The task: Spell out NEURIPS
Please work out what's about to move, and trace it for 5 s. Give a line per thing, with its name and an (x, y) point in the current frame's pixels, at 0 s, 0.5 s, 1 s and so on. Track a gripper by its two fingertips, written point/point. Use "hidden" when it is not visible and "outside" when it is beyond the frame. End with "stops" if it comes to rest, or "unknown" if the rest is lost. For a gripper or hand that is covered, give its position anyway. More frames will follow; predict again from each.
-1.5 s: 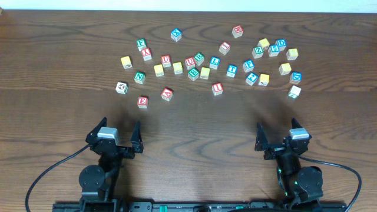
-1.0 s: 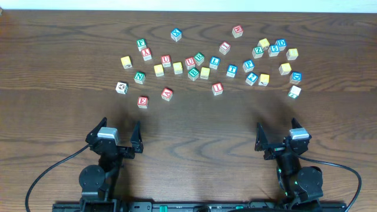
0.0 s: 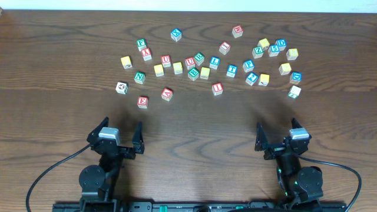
left gripper: (107, 117)/(141, 121) (107, 101)/(138, 104) (106, 85)/(135, 86) (104, 75)/(131, 75) (114, 76)/(139, 77) (116, 72)/(139, 75) (122, 72)/(144, 77) (126, 75)/(148, 80) (128, 74)/(149, 79) (129, 74)/(150, 78) (132, 76)/(150, 81)

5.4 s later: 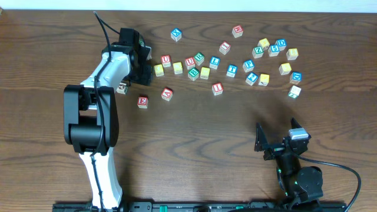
left gripper: (135, 77)/(144, 79) (128, 66)/(138, 68) (110, 61)/(123, 62) (115, 110)/(127, 111) (153, 118)/(164, 120) (158, 118)/(169, 119) (164, 118)/(174, 119) stops

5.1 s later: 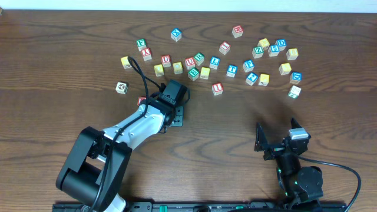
left gripper: (165, 117)/(175, 117) (162, 116)/(176, 116) (156, 114)/(179, 114) (131, 99)/(157, 99) (128, 103)/(152, 102) (128, 101)/(152, 101) (131, 101)/(149, 101) (131, 101)/(149, 101) stops

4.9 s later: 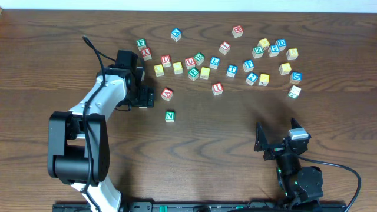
left gripper: (134, 101)/(150, 101) (134, 101)/(150, 101) (134, 102)/(150, 102) (134, 102)/(150, 102) (135, 102)/(149, 103) (136, 102)/(148, 103) (137, 102)/(147, 103) (137, 101)/(147, 102) (135, 98)/(145, 100) (134, 97)/(144, 98) (157, 105)/(168, 107)

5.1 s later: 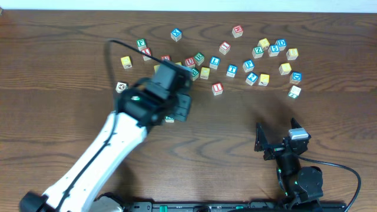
left gripper: (169, 109)/(180, 112) (188, 118)/(198, 120) (187, 118)/(197, 121) (186, 118)/(196, 120) (184, 118)/(194, 118) stops

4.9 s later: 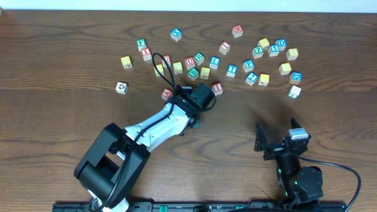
left gripper: (181, 118)/(191, 118) (181, 119)/(191, 119) (181, 118)/(191, 119) (181, 118)/(191, 119) (182, 118)/(192, 118) (182, 117)/(192, 118) (182, 117)/(192, 118) (182, 117)/(192, 118) (182, 117)/(193, 118) (180, 115)/(192, 115) (172, 115)/(186, 116)

